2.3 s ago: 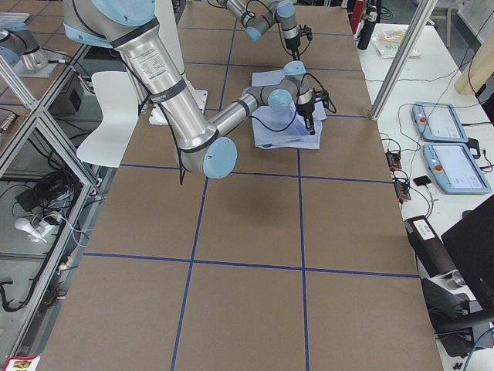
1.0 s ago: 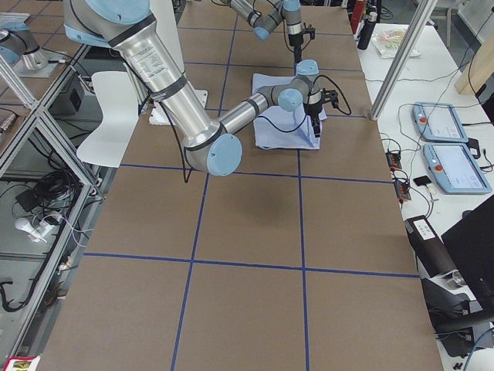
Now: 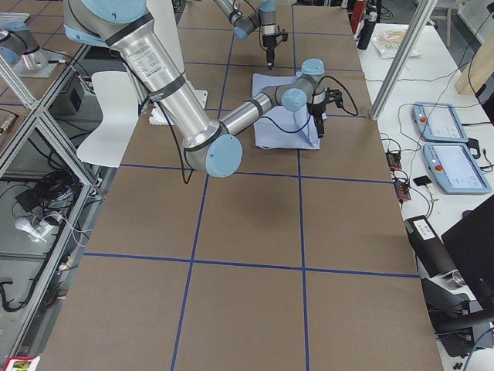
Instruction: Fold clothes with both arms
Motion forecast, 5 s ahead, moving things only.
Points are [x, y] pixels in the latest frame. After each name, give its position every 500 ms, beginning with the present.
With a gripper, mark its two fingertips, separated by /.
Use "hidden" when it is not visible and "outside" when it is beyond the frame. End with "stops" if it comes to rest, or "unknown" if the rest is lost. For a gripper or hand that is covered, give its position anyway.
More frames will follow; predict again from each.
light blue shirt: [287, 111] [287, 111] [287, 111] [287, 111] [291, 106] [296, 99] [301, 92] stops
robot's left gripper: [273, 68]/[270, 71] [262, 75]/[260, 78] [259, 78]/[256, 80] [257, 79]/[255, 81] [255, 75]/[255, 75] [279, 64]/[279, 64] [320, 62]/[320, 62] [335, 57]/[335, 61] [325, 51]/[324, 58] stops
robot's right gripper: [316, 124]/[320, 137] [316, 124]/[320, 137] [316, 124]/[320, 138] [316, 123]/[320, 137] [316, 124]/[320, 137] [316, 124]/[319, 138] [316, 123]/[319, 137] [313, 119]/[316, 132] [294, 107]/[291, 121] [280, 108]/[272, 119] [273, 111]/[266, 119]

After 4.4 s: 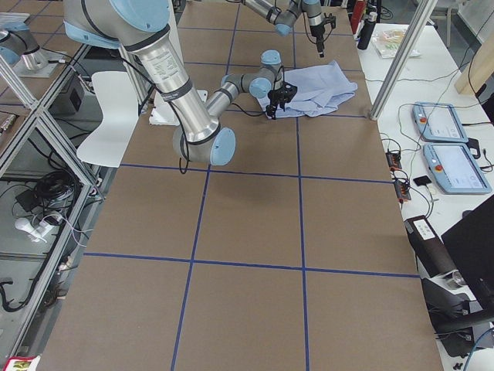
light blue shirt: [304, 91] [304, 91] [304, 91] [299, 94] [291, 98] [284, 102] [280, 104] stops
robot's right gripper: [282, 108]/[274, 119] [274, 111]/[266, 119] [272, 112]/[266, 118] [270, 114]/[269, 114] [264, 115]/[264, 115] [236, 114]/[236, 114] [232, 113]/[230, 117] [253, 100]/[252, 111] [257, 104]/[263, 112] [256, 104]/[264, 109] [254, 107]/[263, 112]

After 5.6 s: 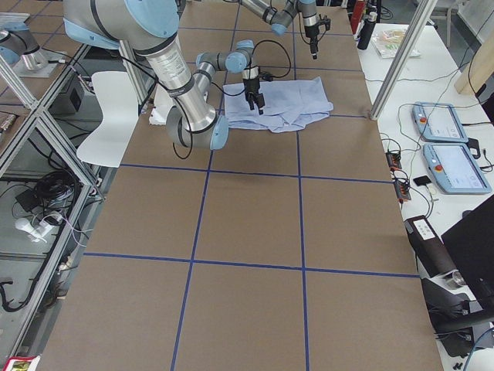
robot's left gripper: [317, 53]/[315, 60] [316, 53]/[315, 60] [316, 53]/[315, 60] [316, 54]/[315, 61] [315, 55]/[314, 62] [315, 55]/[313, 62] [312, 56]/[311, 62] [291, 57]/[290, 60] [267, 60]/[268, 62] [255, 65]/[256, 67] [251, 68]/[252, 71]
robot's right gripper: [253, 110]/[261, 115] [253, 111]/[261, 114] [249, 111]/[258, 115] [252, 114]/[261, 117] [263, 125]/[273, 128] [262, 133]/[273, 137] [269, 115]/[276, 125] [275, 109]/[276, 122] [276, 106]/[273, 121] [275, 103]/[272, 118] [274, 102]/[270, 117]

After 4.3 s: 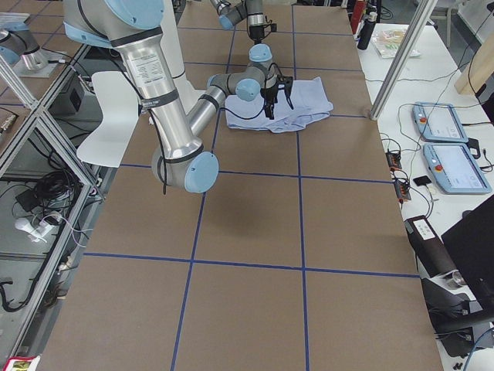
robot's left gripper: [259, 63]/[260, 65] [252, 67]/[253, 70] [249, 69]/[250, 73] [246, 72]/[247, 76] [242, 75]/[243, 79] [238, 77]/[240, 82] [231, 83]/[234, 88] [229, 88]/[231, 91] stops
robot's right gripper: [275, 104]/[272, 119] [275, 102]/[271, 118] [273, 102]/[269, 117] [271, 101]/[266, 117] [266, 104]/[260, 119] [263, 105]/[257, 119] [262, 104]/[257, 119] [262, 104]/[257, 119] [262, 105]/[257, 119] [262, 104]/[257, 119] [256, 106]/[248, 119]

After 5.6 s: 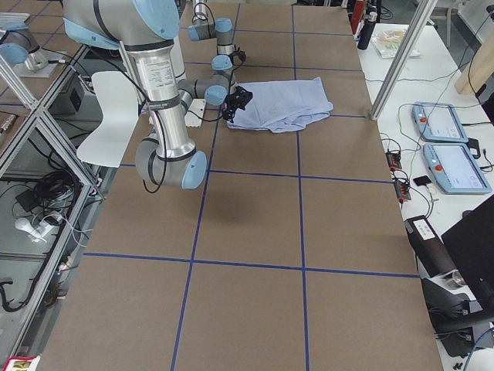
light blue shirt: [277, 104] [277, 104] [277, 104] [277, 104] [277, 104] [278, 104] [279, 104] [278, 103] [263, 102] [255, 101] [260, 102]
robot's left gripper: [229, 90]/[229, 90] [229, 90]/[229, 90] [229, 90]/[229, 90] [229, 90]/[229, 90] [229, 89]/[229, 89] [229, 89]/[229, 89] [229, 88]/[229, 88] [227, 85]/[228, 85] [219, 72]/[219, 72] [215, 62]/[215, 62] [236, 66]/[236, 66]
robot's right gripper: [243, 111]/[232, 122] [237, 116]/[226, 127] [236, 117]/[225, 127] [236, 117]/[227, 126] [235, 117]/[229, 123] [234, 118]/[231, 121] [234, 119]/[233, 119] [236, 112]/[236, 112] [223, 98]/[223, 99] [220, 93]/[220, 93] [245, 93]/[245, 94]

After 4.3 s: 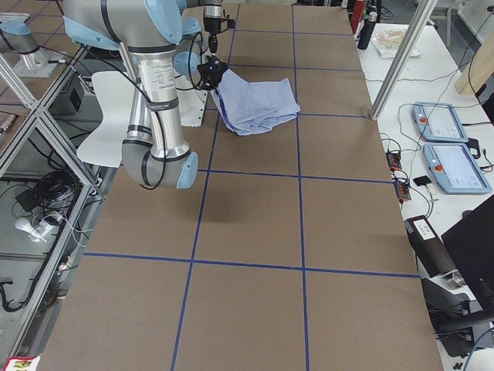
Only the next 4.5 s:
light blue shirt: [253, 101] [258, 102] [263, 102] [268, 102] [274, 103] [275, 102] stops
robot's left gripper: [213, 63]/[213, 63] [225, 63]/[225, 63] [252, 68]/[252, 68] [273, 72]/[273, 73] [285, 78]/[285, 78] [291, 74]/[292, 78] [295, 58]/[294, 65] [296, 40]/[291, 48] [296, 14]/[289, 21] outside/[282, 5]
robot's right gripper: [218, 93]/[218, 93] [232, 93]/[231, 94] [262, 94]/[262, 94] [280, 101]/[280, 101] [287, 110]/[287, 111] [294, 107]/[292, 113] [307, 100]/[304, 113] [312, 119]/[315, 133] [302, 152]/[310, 169] [276, 198]/[285, 220]

